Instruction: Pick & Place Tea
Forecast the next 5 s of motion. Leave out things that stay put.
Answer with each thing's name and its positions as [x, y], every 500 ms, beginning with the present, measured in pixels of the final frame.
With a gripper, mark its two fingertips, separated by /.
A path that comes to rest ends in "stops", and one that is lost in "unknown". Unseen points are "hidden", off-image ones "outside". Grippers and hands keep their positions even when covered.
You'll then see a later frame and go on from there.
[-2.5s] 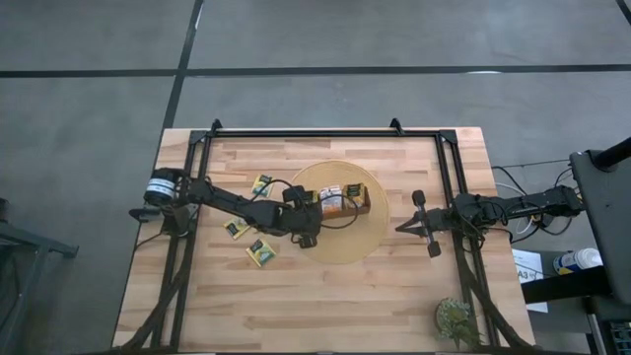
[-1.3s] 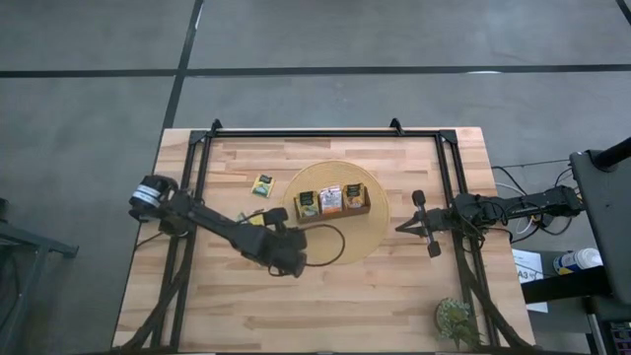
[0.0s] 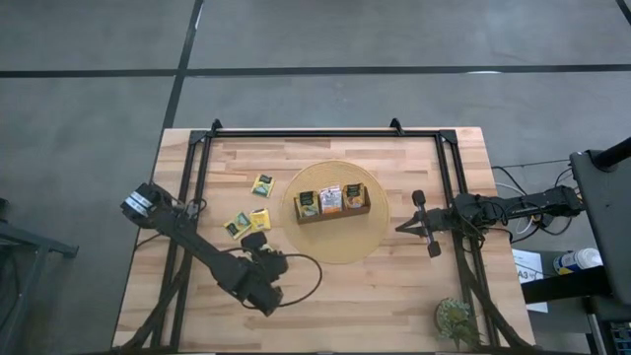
yellow and green tea bag: [260, 252] [260, 252] [260, 252] [260, 252] [261, 252] [269, 253] [276, 253] [292, 237] [313, 209] stops
robot's left gripper: [279, 257]/[281, 263] [263, 253]/[267, 260] [264, 254]/[268, 261] [268, 258]/[271, 265] [272, 260]/[275, 268] [273, 260]/[276, 267] [279, 266]/[279, 267] [303, 246]/[303, 247] [315, 212]/[315, 212] stops

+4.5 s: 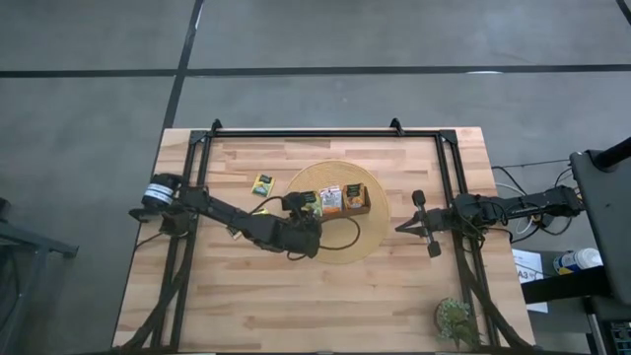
yellow and green tea bag: [313, 208] [312, 205] [307, 198] [307, 196] [308, 195] [310, 199] [310, 199] [309, 202] [308, 204] [311, 207] [312, 208]
robot's left gripper: [315, 212]/[315, 212] [314, 208]/[314, 209] [309, 203]/[309, 204] [312, 206]/[313, 206] [312, 199]/[312, 201] [313, 203]/[313, 208] [310, 200]/[311, 206] [311, 198]/[313, 204] [309, 200]/[311, 205] [312, 206]/[313, 212] [319, 209]/[320, 215]

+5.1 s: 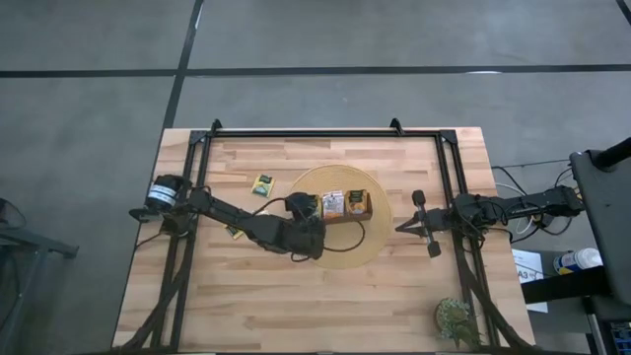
yellow tea bag: [259, 220] [259, 220] hidden hidden hidden hidden hidden hidden [271, 214] [282, 207] [297, 203]
robot's left gripper: [317, 208]/[318, 214] [296, 214]/[297, 221] [277, 218]/[279, 225] [267, 222]/[269, 229] [266, 226]/[267, 232] [268, 224]/[269, 230] [267, 226]/[268, 229] [267, 225]/[268, 227] [272, 225]/[272, 225] [284, 213]/[284, 213] [299, 208]/[299, 208]

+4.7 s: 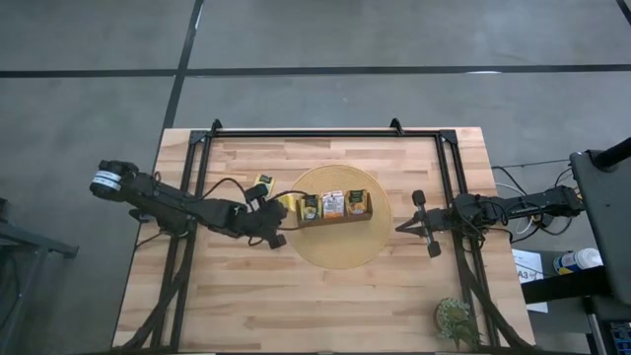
yellow tea bag: [288, 204] [304, 202] [313, 206] [315, 213] [320, 223] [325, 232] [329, 236] [329, 241] [326, 252] [326, 254] [323, 259]
robot's left gripper: [289, 210]/[289, 210] [305, 207]/[305, 207] [313, 211]/[313, 211] [317, 222]/[317, 222] [319, 227]/[319, 227] [320, 238]/[320, 238] [321, 241]/[321, 241] [320, 245]/[320, 245] [317, 255]/[317, 255] [315, 259]/[315, 259] [313, 260]/[313, 260]
robot's right gripper: [396, 230]/[396, 230] [396, 230]/[396, 230] [396, 230]/[396, 230] [396, 230]/[396, 230] [396, 230]/[396, 230] [396, 230]/[396, 230] [396, 230]/[396, 230] [397, 227]/[397, 227] [413, 207]/[413, 207] [396, 214]/[394, 200] [366, 231]/[362, 209]

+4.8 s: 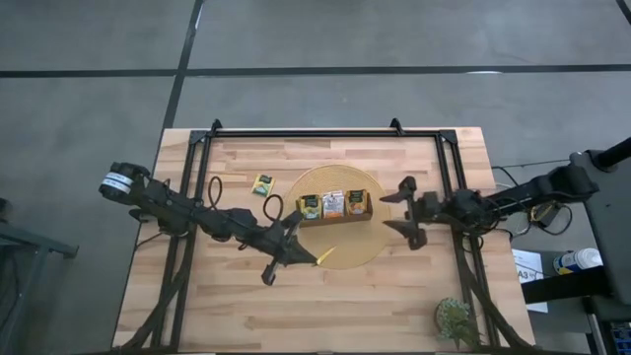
yellow tea bag: [325, 255] [320, 264] [314, 273] [311, 278] [311, 278] [309, 278] [309, 277] [309, 277] [308, 274] [317, 241] [323, 211]
robot's left gripper: [314, 259]/[314, 259] [308, 270]/[308, 270] [300, 278]/[300, 278] [295, 286]/[295, 286] [296, 284]/[296, 284] [296, 284]/[296, 284] [296, 285]/[296, 285] [301, 277]/[301, 277] [304, 272]/[301, 281] [305, 226]/[308, 239] [284, 192]/[292, 200]
robot's right gripper: [383, 220]/[380, 200] [355, 241]/[347, 221] [341, 252]/[329, 232] [332, 260]/[320, 240] [323, 270]/[311, 250] [318, 270]/[310, 256] [315, 265]/[315, 265] [314, 264]/[314, 264] [313, 262]/[313, 262] [329, 241]/[329, 241] [325, 213]/[325, 213]

